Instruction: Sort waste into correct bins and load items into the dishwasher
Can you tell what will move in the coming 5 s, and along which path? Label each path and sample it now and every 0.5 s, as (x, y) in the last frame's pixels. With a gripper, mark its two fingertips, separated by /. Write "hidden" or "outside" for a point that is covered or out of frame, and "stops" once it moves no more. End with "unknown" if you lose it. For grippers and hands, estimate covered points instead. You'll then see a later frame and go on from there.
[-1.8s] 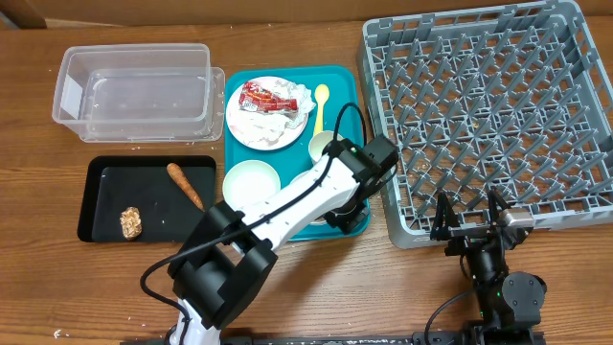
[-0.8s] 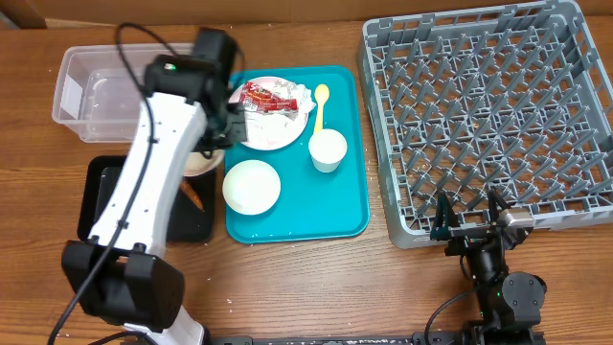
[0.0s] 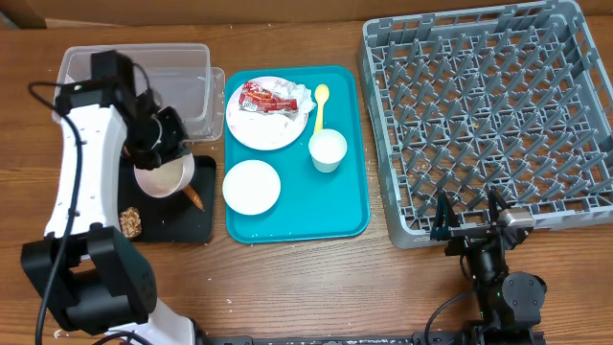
small pink bowl: (164, 171) (164, 171) (165, 172) (164, 171) (162, 168) (160, 162) (159, 160) (159, 159) (159, 156) (157, 154) (155, 153)
robot's left gripper: (188, 152)/(188, 152) (168, 155)/(168, 154) (166, 152)/(166, 152) (160, 158)/(160, 158) (158, 151)/(158, 151) (156, 146)/(155, 146) (154, 145)/(154, 145) (154, 144)/(154, 144) (154, 143)/(154, 142) stops

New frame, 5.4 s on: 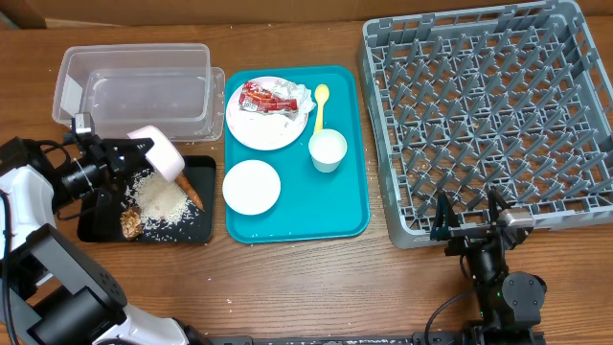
small pink bowl: (155, 153) (157, 165) (154, 172) (151, 176) (151, 176) (151, 173) (158, 170) (167, 167) (175, 164) (231, 158) (291, 157)
robot's left gripper: (152, 141)/(152, 141) (151, 154)/(151, 153) (150, 156)/(150, 155) (148, 161)/(148, 161) (147, 161)/(147, 161) (147, 160)/(147, 159) (143, 155)/(143, 155) (146, 158)/(146, 158) (179, 150)/(179, 150) (235, 139)/(235, 139) (327, 163)/(328, 163)

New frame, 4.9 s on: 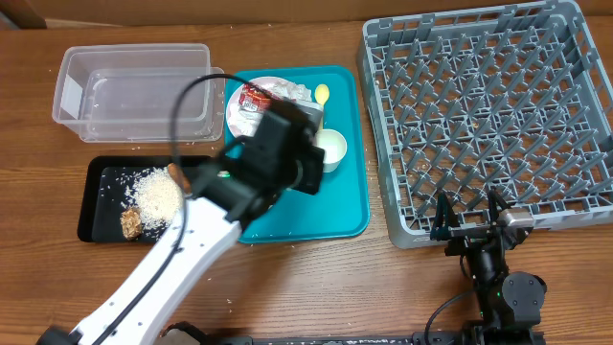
small pink bowl: (285, 153) (313, 173) (308, 183) (308, 193) (309, 198) stops
robot's left gripper: (316, 158)/(316, 158) (339, 195)/(340, 195) (326, 206)/(326, 207) (323, 215)/(324, 216) (315, 212)/(321, 217) (268, 131)/(317, 145) (242, 111)/(292, 111) (228, 82)/(280, 81) (251, 50)/(298, 61) (266, 84)/(305, 102) (264, 99)/(298, 118)

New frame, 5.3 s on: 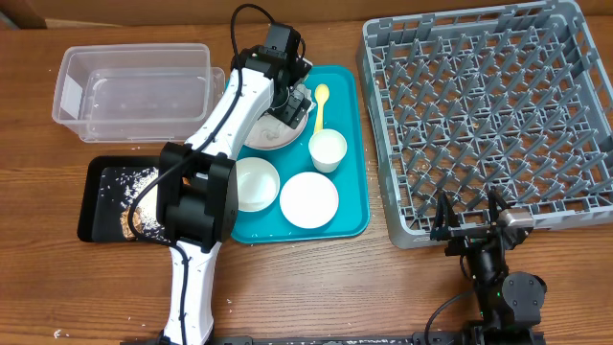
crumpled white napkin: (274, 111) (274, 111) (274, 111) (274, 111) (274, 110) (278, 103) (249, 82) (161, 75) (155, 92) (160, 96) (160, 96)
robot's left gripper: (266, 97)/(297, 116) (267, 99)/(296, 117) (266, 98)/(295, 116) (268, 108)/(294, 123) (278, 113)/(278, 113) (276, 93)/(277, 93) (247, 61)/(247, 61) (142, 56)/(142, 55) (106, 61)/(138, 52) (162, 52)/(191, 45) (255, 60)/(300, 68)

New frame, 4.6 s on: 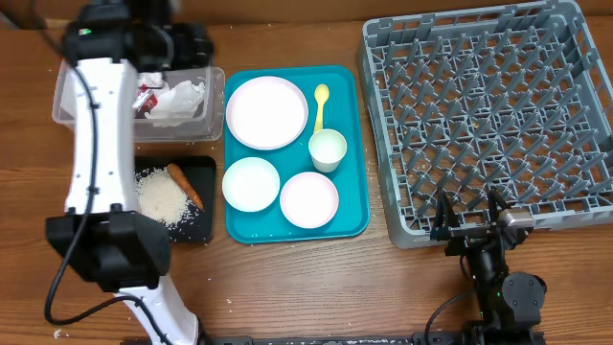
robot's left gripper: (185, 54)/(219, 49) (259, 61)/(305, 71) (161, 71)/(210, 56) (147, 78)/(194, 58) (111, 73)/(153, 44) (108, 52)/(147, 18) stops
robot's right gripper: (442, 193)/(490, 191) (442, 193)/(490, 191) (442, 193)/(490, 191) (443, 193)/(491, 191) (431, 200)/(473, 181) (478, 231)/(515, 191) (536, 195)/(595, 167) (459, 52)/(522, 37) (390, 54)/(432, 33) (379, 67)/(415, 57) (380, 66)/(415, 57)

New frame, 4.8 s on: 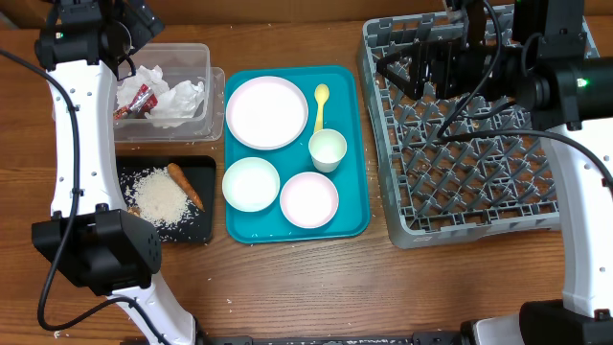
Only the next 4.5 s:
white cup: (328, 150) (328, 150) (328, 150) (328, 150) (328, 150) (328, 150) (328, 150) (328, 150) (343, 134) (389, 83)
robot's right gripper: (379, 68)/(414, 59) (380, 66)/(416, 59) (338, 87)/(389, 73) (316, 108)/(364, 103) (299, 130)/(330, 127) (302, 141)/(329, 140) (299, 144)/(322, 144) (302, 150)/(318, 149) (312, 150)/(312, 150) (333, 95)/(333, 95)

